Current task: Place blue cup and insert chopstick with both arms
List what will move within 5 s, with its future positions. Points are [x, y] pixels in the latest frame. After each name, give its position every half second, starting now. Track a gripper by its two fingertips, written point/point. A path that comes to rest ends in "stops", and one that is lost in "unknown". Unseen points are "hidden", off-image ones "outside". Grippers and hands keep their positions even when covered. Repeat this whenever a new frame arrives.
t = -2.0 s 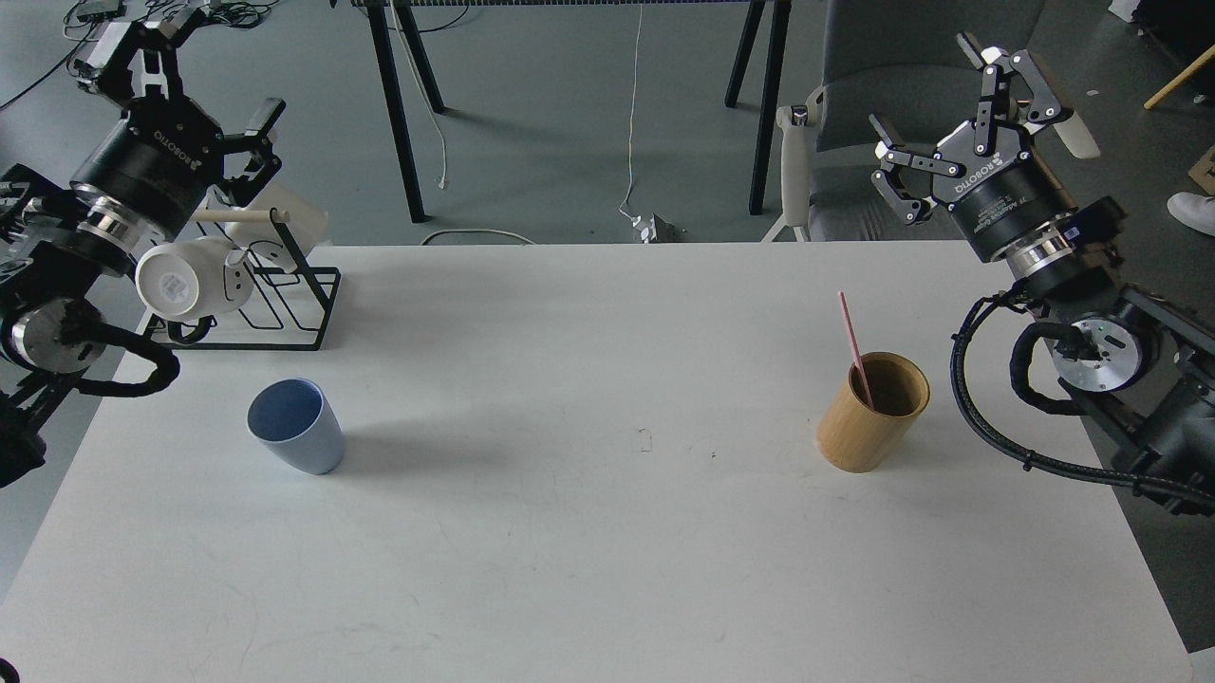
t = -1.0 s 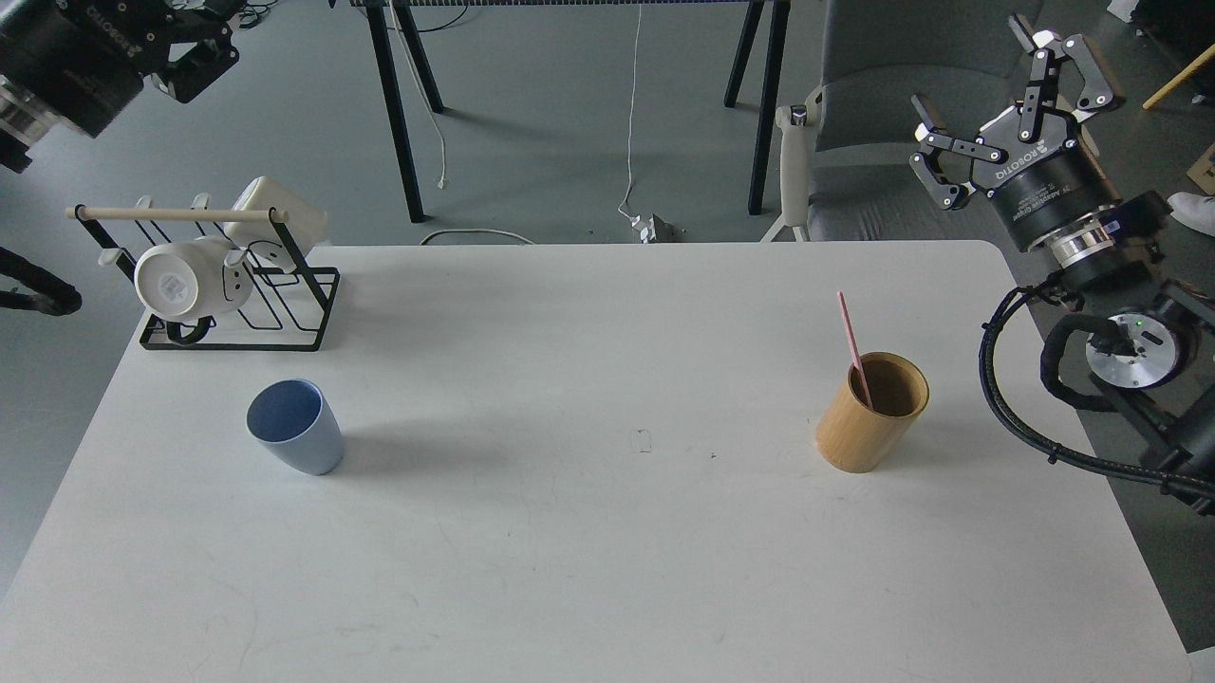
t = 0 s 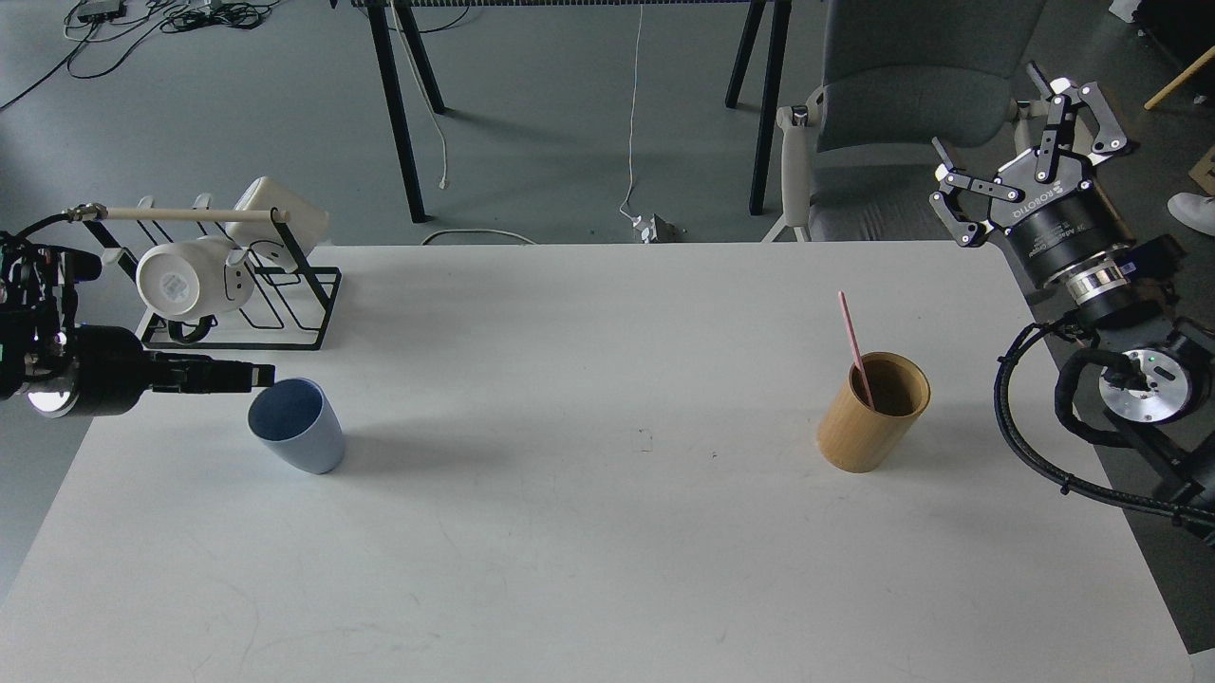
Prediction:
blue cup: [296, 425] [296, 425] [296, 425] [296, 425] [321, 413] [518, 327] [609, 367] [617, 388] [616, 399] stops
robot's left gripper: [262, 372]/[200, 368] [270, 393]/[213, 386] [268, 413]/[224, 408] [268, 400]/[258, 399] [275, 390]/[274, 389] [461, 295]/[460, 295] [608, 331]/[608, 330] [590, 344]/[589, 344] [602, 359]/[595, 350] [594, 320]/[567, 304] [609, 157]/[592, 188]
robot's right gripper: [1026, 64]/[938, 132] [1036, 79]/[949, 145] [1034, 92]/[949, 157] [1041, 103]/[955, 167] [1045, 110]/[960, 173] [1111, 95]/[1018, 156] [1149, 103]/[1055, 163] [1146, 105]/[1052, 165] [1148, 106]/[1054, 166] [1108, 73]/[1022, 146] [1053, 13]/[1039, 75]

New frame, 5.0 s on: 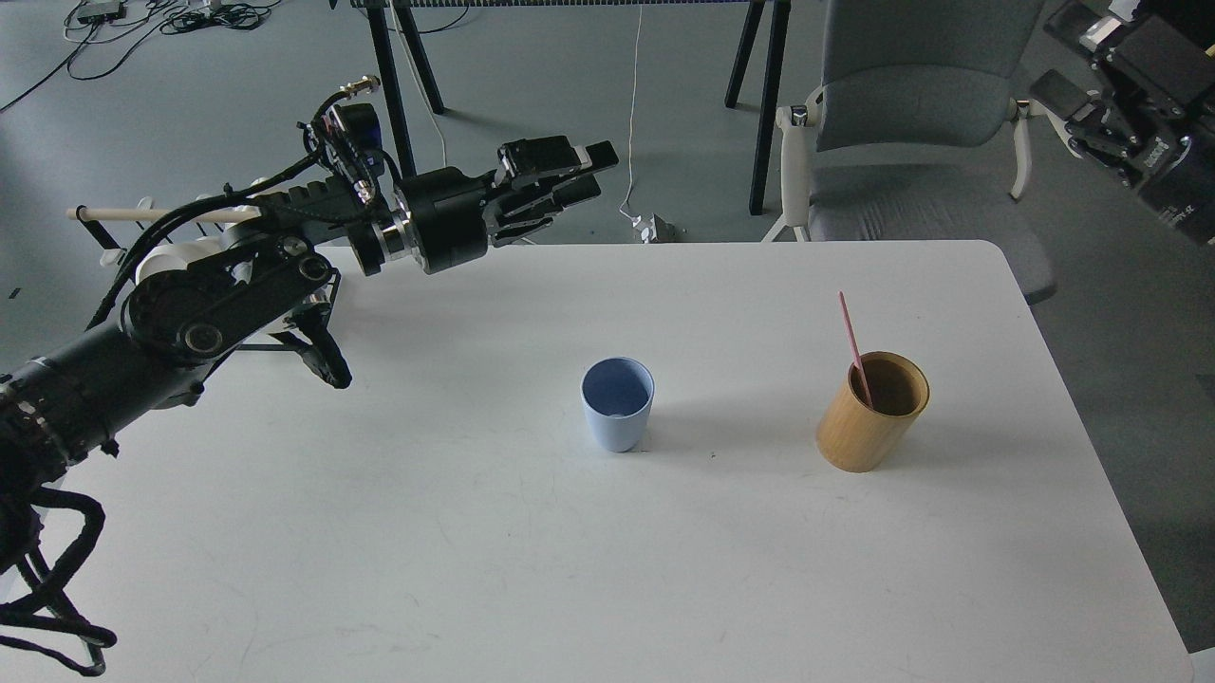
pink chopstick: [862, 370] [862, 370] [862, 370] [860, 374] [856, 379] [862, 364] [891, 299] [752, 249] [671, 271] [659, 290] [640, 313]
robot's left gripper: [608, 152]/[592, 185] [568, 125]/[570, 171] [565, 143]/[567, 189] [562, 149]/[563, 194] [558, 153]/[560, 199] [554, 159]/[557, 204] [543, 164]/[546, 209] [499, 219]/[500, 262] [497, 233]/[498, 276] stops
robot's right gripper: [1052, 16]/[1041, 74] [942, 236]/[997, 213] [871, 326]/[925, 292] [807, 338]/[837, 319] [811, 336]/[823, 328] [825, 323]/[826, 323] [902, 216]/[902, 216] [778, 143]/[778, 143] [650, 214]/[650, 213] [637, 234]/[637, 234] [612, 254]/[615, 252]

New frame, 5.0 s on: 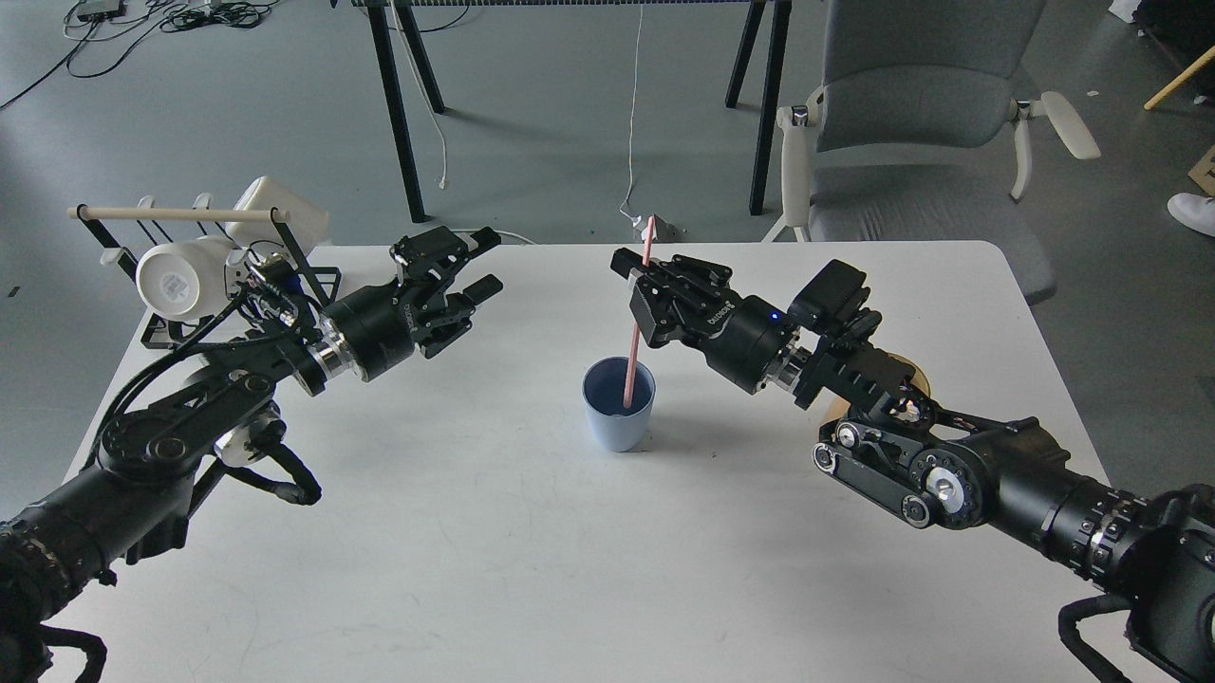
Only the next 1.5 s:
pink chopstick: [638, 315] [631, 338] [647, 365] [656, 384]
robot's left gripper: [496, 243]/[497, 286] [496, 242]/[498, 285] [480, 176]/[495, 225] [424, 100]/[454, 155]
robot's right gripper: [610, 257]/[617, 253] [597, 261]/[645, 235] [743, 53]/[753, 99] [890, 52]/[817, 130]

